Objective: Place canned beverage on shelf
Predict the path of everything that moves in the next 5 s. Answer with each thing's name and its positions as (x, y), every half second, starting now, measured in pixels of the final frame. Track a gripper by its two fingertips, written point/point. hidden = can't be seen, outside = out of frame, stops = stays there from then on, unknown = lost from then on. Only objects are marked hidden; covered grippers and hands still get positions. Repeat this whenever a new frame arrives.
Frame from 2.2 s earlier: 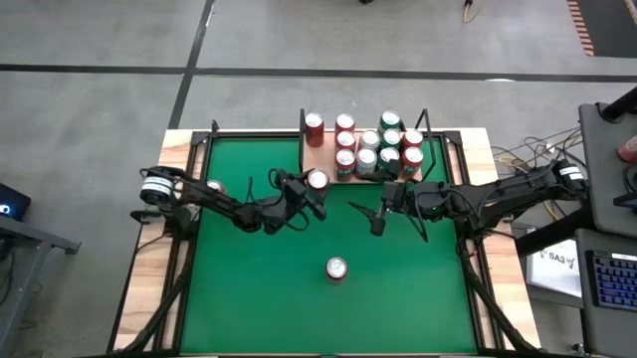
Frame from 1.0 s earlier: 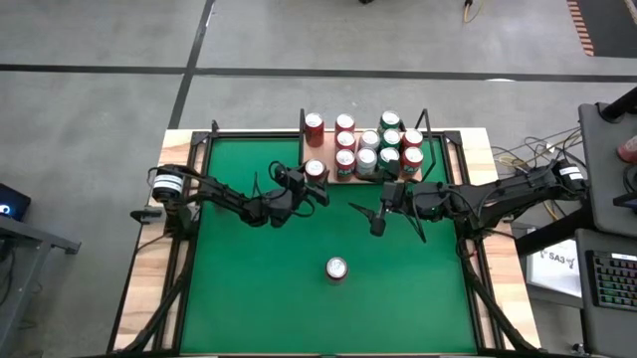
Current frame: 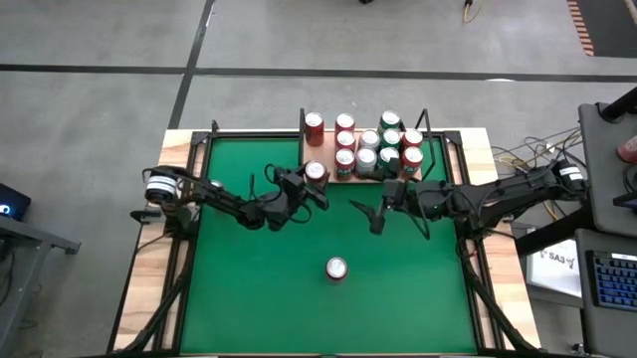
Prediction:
robot's left gripper: (312, 161)/(328, 171) (314, 164)/(330, 178) (313, 161)/(329, 176) (317, 162)/(332, 177) (320, 165)/(334, 180) (319, 164)/(335, 182) (319, 165)/(335, 182) (317, 165)/(333, 182) (316, 164)/(334, 184) (305, 163)/(325, 184) (301, 169)/(314, 198)
robot's right gripper: (348, 199)/(355, 175) (323, 190)/(331, 166) (314, 180)/(324, 158) (315, 189)/(323, 167) (316, 184)/(326, 163) (317, 183)/(325, 165) (317, 180)/(325, 163) (318, 176)/(326, 160) stops

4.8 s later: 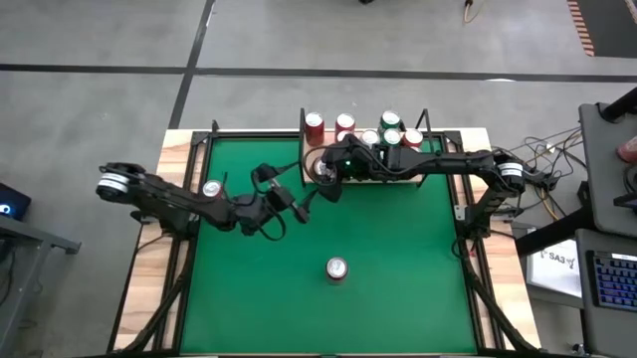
robot's left gripper: (299, 163)/(318, 187) (288, 162)/(299, 192) (283, 158)/(295, 187) (283, 157)/(296, 187) (282, 155)/(296, 185) (282, 154)/(296, 184) (287, 158)/(300, 186) (310, 163)/(317, 180) (322, 174)/(323, 175) (317, 163)/(317, 163) (310, 162)/(310, 162)
robot's right gripper: (317, 174)/(325, 158) (318, 171)/(325, 156) (315, 172)/(322, 157) (316, 168)/(324, 154) (316, 169)/(324, 154) (311, 165)/(321, 149) (319, 153)/(327, 135) (350, 162)/(355, 150) (351, 173)/(352, 173) (344, 158)/(344, 158) (325, 139)/(325, 139)

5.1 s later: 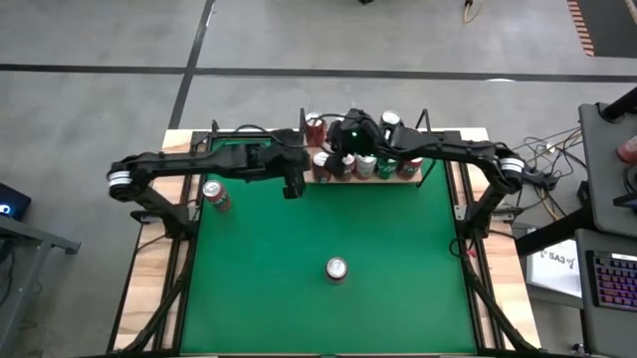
robot's left gripper: (306, 162)/(306, 162) (313, 169)/(313, 169) (320, 176)/(320, 176) (320, 171)/(320, 171) (317, 165)/(317, 165) (316, 165)/(316, 165) (318, 170)/(318, 170) (317, 168)/(317, 168) (317, 168)/(317, 168) (315, 163)/(315, 163) (315, 162)/(315, 162)
robot's right gripper: (325, 140)/(325, 140) (326, 142)/(326, 142) (323, 147)/(323, 147) (322, 147)/(322, 147) (325, 150)/(325, 150) (325, 150)/(325, 150) (325, 150)/(325, 150) (326, 148)/(326, 148) (321, 151)/(321, 151) stops

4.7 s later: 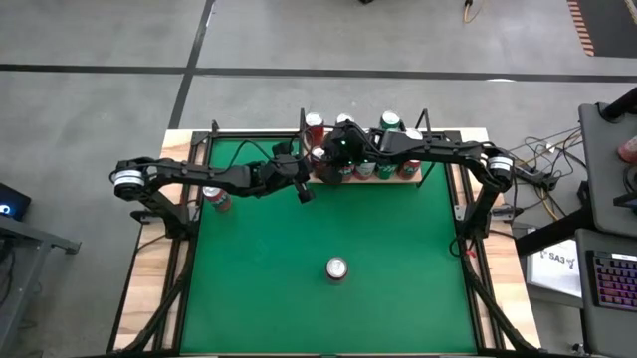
robot's left gripper: (315, 163)/(315, 163) (314, 160)/(314, 160) (316, 168)/(316, 168) (318, 169)/(318, 169) (314, 162)/(314, 162) (309, 161)/(309, 161) (306, 159)/(306, 159) (303, 155)/(303, 155) (300, 157)/(300, 157) (299, 154)/(299, 154) (294, 152)/(294, 152)
robot's right gripper: (322, 159)/(322, 159) (319, 153)/(319, 153) (323, 146)/(323, 146) (322, 149)/(322, 149) (318, 157)/(318, 157) (323, 157)/(323, 157) (322, 166)/(322, 166) (315, 159)/(315, 159) (322, 161)/(322, 161) (317, 160)/(317, 160) (318, 155)/(318, 155)

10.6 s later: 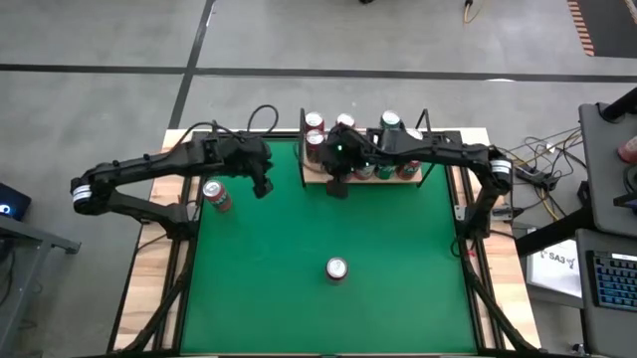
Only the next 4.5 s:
robot's left gripper: (274, 165)/(274, 165) (232, 179)/(232, 179) (217, 182)/(217, 182) (212, 191)/(212, 191) (209, 190)/(213, 193) (203, 182)/(220, 193) (204, 183)/(222, 193) (210, 177)/(228, 187) (205, 175)/(224, 184) (203, 182)/(222, 190)
robot's right gripper: (322, 166)/(322, 166) (328, 200)/(328, 200) (337, 232)/(337, 232) (357, 244)/(357, 244) (362, 241)/(362, 241) stops

